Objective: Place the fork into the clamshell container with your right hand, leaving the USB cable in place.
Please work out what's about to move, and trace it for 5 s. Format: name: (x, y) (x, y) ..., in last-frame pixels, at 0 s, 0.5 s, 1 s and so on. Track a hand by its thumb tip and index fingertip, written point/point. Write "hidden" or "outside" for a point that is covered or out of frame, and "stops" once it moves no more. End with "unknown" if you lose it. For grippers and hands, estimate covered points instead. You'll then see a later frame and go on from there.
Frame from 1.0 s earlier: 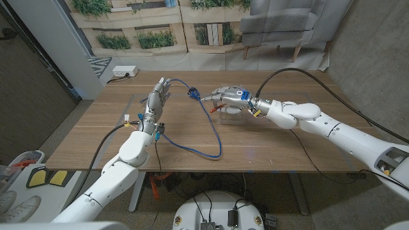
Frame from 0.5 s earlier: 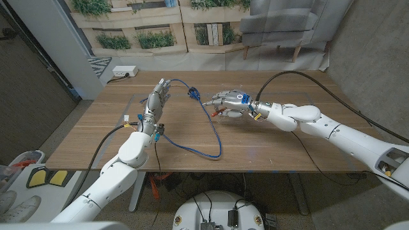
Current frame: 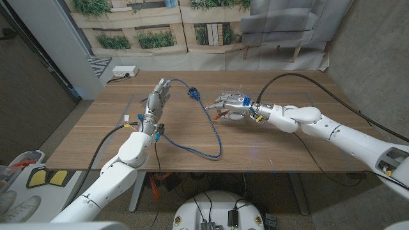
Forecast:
right robot hand: (221, 116)/(206, 108) (222, 116)/(207, 109) (223, 118)/(208, 110) (223, 119)/(208, 110) (222, 119)/(208, 111) (221, 120)/(208, 110) (220, 119)/(207, 107) (219, 115)/(207, 104) (220, 107)/(209, 94) (222, 98)/(213, 86) (224, 92)/(215, 79)

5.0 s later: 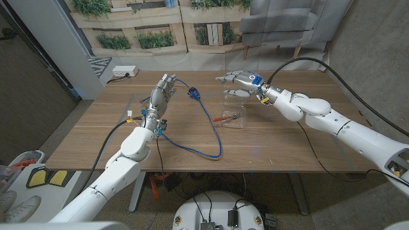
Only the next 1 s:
right robot hand: (224, 92)/(215, 79) (226, 83)/(218, 73) (226, 80)/(220, 70)

